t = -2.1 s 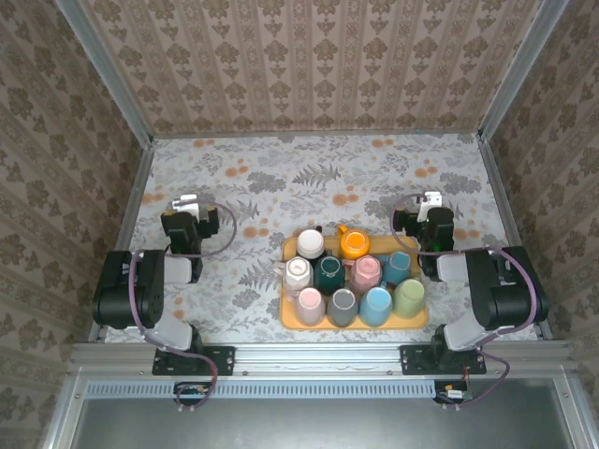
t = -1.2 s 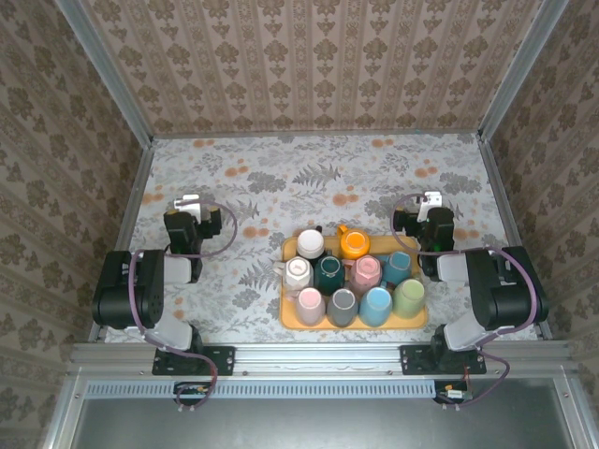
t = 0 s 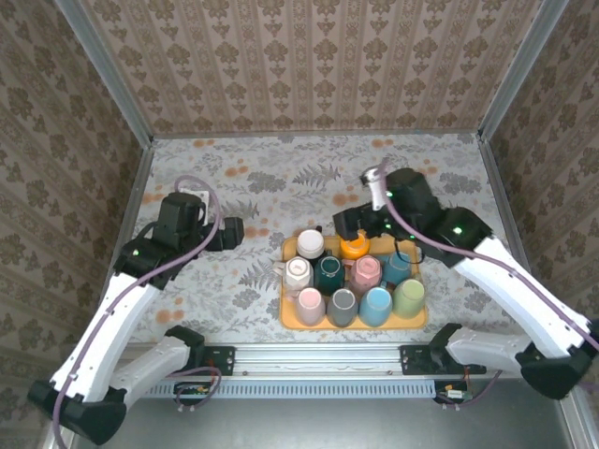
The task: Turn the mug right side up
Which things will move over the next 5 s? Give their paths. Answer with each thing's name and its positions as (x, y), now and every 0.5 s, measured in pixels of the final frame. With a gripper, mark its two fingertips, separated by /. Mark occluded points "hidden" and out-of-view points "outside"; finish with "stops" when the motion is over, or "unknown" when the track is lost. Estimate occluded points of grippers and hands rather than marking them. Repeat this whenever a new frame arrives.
black and white mug: (312, 247) (312, 247) (312, 247) (312, 247) (312, 245) (308, 226) (301, 197) (297, 200) (293, 208) (285, 205) (274, 195)
robot's left gripper: (199, 226)/(236, 225) (199, 244)/(235, 243) (198, 245)/(234, 243) (196, 243)/(232, 240) (195, 243)/(230, 239) (200, 239)/(234, 233) (230, 220)/(253, 212) (252, 209)/(263, 193) (265, 217)/(272, 198) (277, 217)/(278, 212) (275, 214)/(276, 210)
robot's right gripper: (339, 218)/(373, 205) (307, 239)/(339, 224) (296, 233)/(331, 228) (296, 243)/(326, 238) (299, 242)/(322, 238) (300, 199)/(325, 196) (304, 200)/(323, 183) (305, 223)/(306, 198) (303, 228)/(294, 210) stops

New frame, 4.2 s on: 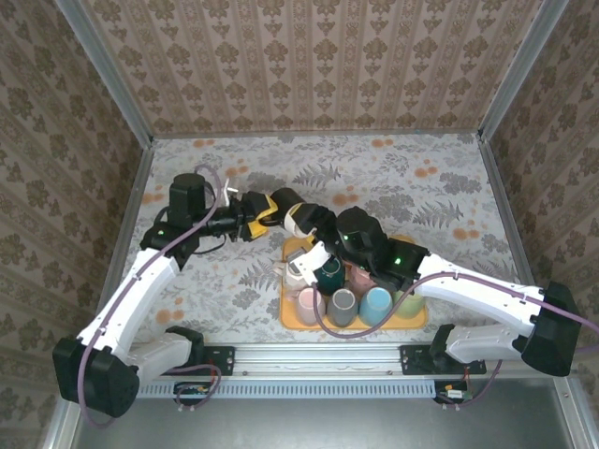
black and white mug: (291, 211) (280, 201) (270, 191) (259, 181) (260, 177) (251, 174) (245, 176) stops
robot's left gripper: (272, 221)/(277, 207) (278, 216)/(278, 213) (264, 205)/(265, 202) (245, 188)/(248, 188) (252, 183)/(256, 185) (243, 182)/(247, 183) (237, 187)/(241, 187) (238, 188)/(242, 188) (238, 194)/(247, 194) (238, 194)/(248, 194) (234, 190)/(248, 189)
robot's right gripper: (303, 230)/(293, 213) (305, 230)/(294, 214) (304, 228)/(298, 197) (311, 201)/(340, 160) (333, 208)/(366, 178) (331, 218)/(361, 190) (327, 218)/(357, 192) (327, 223)/(357, 198) stops

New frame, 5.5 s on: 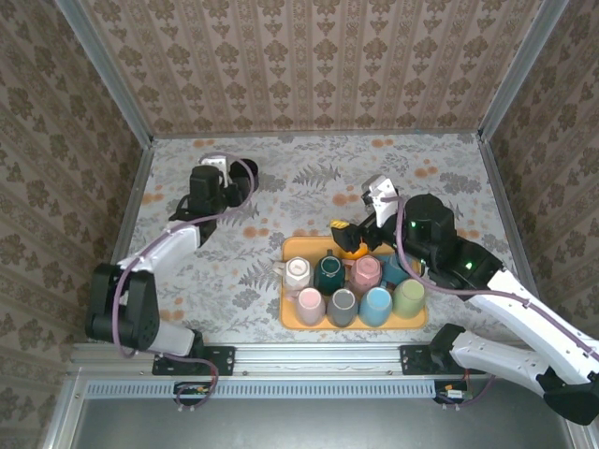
orange mug: (354, 244) (354, 244) (354, 244) (354, 244) (354, 244) (354, 244) (354, 244) (348, 203) (324, 210) (313, 213) (310, 214)
robot's left gripper: (224, 182)/(242, 181) (199, 199)/(226, 186) (231, 226)/(260, 224) (237, 230)/(265, 233) (237, 230)/(265, 233) (236, 230)/(264, 233) (233, 229)/(262, 232) (233, 220)/(261, 221) (255, 222)/(277, 211) (288, 245)/(300, 230) (295, 238)/(298, 229)
robot's right gripper: (333, 220)/(364, 195) (327, 228)/(354, 203) (321, 222)/(354, 209) (333, 228)/(367, 224) (335, 246)/(369, 242) (338, 248)/(365, 245) (339, 245)/(366, 242) (339, 208)/(366, 201) (317, 227)/(333, 197) (312, 233)/(317, 203) (311, 232)/(315, 204)

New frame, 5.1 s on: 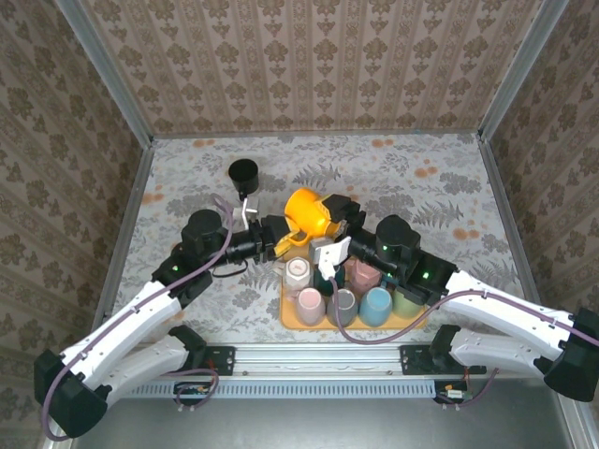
orange mug: (310, 214) (311, 210) (308, 214) (291, 210) (275, 207) (281, 189) (286, 178) (281, 178) (277, 176) stops
robot's left gripper: (296, 236)/(298, 227) (298, 224)/(297, 221) (292, 229)/(292, 226) (268, 226)/(270, 225) (255, 219)/(259, 220) (286, 201)/(290, 203) (277, 192)/(282, 193) (278, 181)/(282, 182) (270, 185)/(275, 186) (269, 187)/(273, 188) (261, 193)/(272, 193)
robot's right gripper: (311, 232)/(315, 204) (311, 228)/(318, 200) (311, 236)/(319, 199) (315, 236)/(330, 194) (350, 200)/(389, 174) (337, 218)/(374, 202) (341, 216)/(377, 201) (349, 221)/(384, 205) (352, 221)/(387, 206) (352, 222)/(387, 206) (356, 224)/(392, 207)

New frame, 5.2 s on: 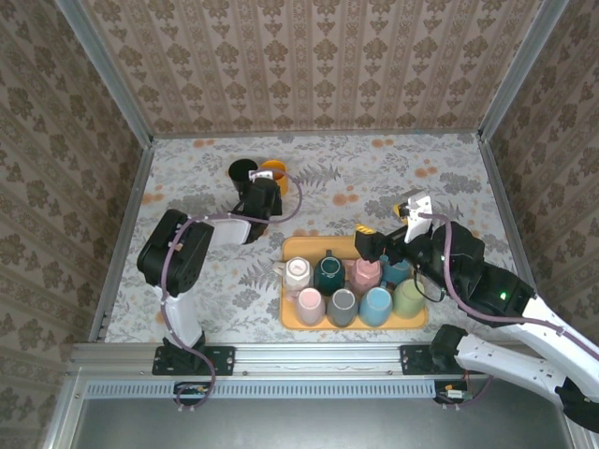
blue mug with flower: (396, 268) (396, 268) (396, 268) (396, 268) (396, 268) (396, 268) (396, 268) (396, 266) (396, 253) (388, 227) (377, 203)
robot's left gripper: (261, 193)/(273, 193) (264, 182)/(281, 183) (232, 206)/(260, 205) (236, 218)/(262, 219) (245, 219)/(270, 221) (246, 221)/(271, 224) (245, 221)/(270, 224) (245, 221)/(270, 224) (244, 220)/(270, 224) (247, 222)/(273, 224) (278, 203)/(297, 198)
robot's right gripper: (358, 225)/(393, 208) (353, 228)/(389, 209) (333, 249)/(366, 230) (339, 254)/(372, 239) (384, 248)/(419, 253) (392, 253)/(419, 266) (388, 256)/(415, 269) (393, 256)/(410, 264) (396, 244)/(413, 251) (399, 236)/(415, 243) (385, 199)/(400, 200)

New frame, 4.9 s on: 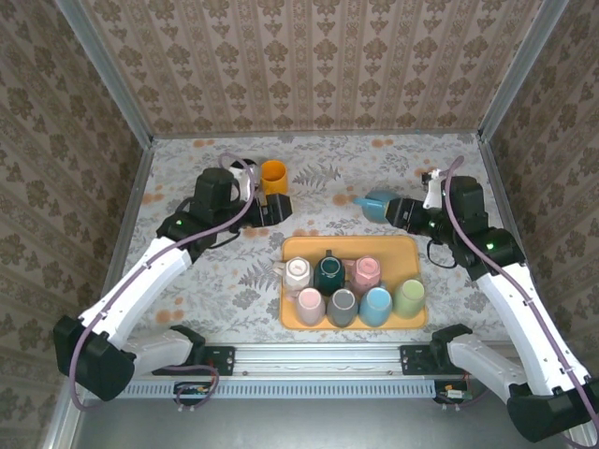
blue mug with flower: (382, 207) (358, 186) (343, 174) (343, 176) (338, 175) (318, 169) (313, 171) (309, 173) (304, 175) stops
robot's left gripper: (271, 209)/(292, 206) (309, 196)/(313, 179) (322, 195)/(319, 179) (323, 188)/(322, 184) (322, 190)/(322, 186) (302, 169)/(306, 169) (302, 182)/(306, 183) (306, 186)/(310, 187) (298, 187)/(303, 188) (295, 186)/(304, 187) (294, 185)/(306, 186)
robot's right gripper: (389, 207)/(404, 210) (362, 189)/(375, 181) (351, 192)/(364, 180) (350, 196)/(363, 183) (348, 204)/(376, 176) (358, 209)/(387, 181) (364, 211)/(393, 183) (369, 213)/(398, 184) (371, 212)/(401, 184) (369, 215)/(400, 187) (373, 212)/(404, 184)

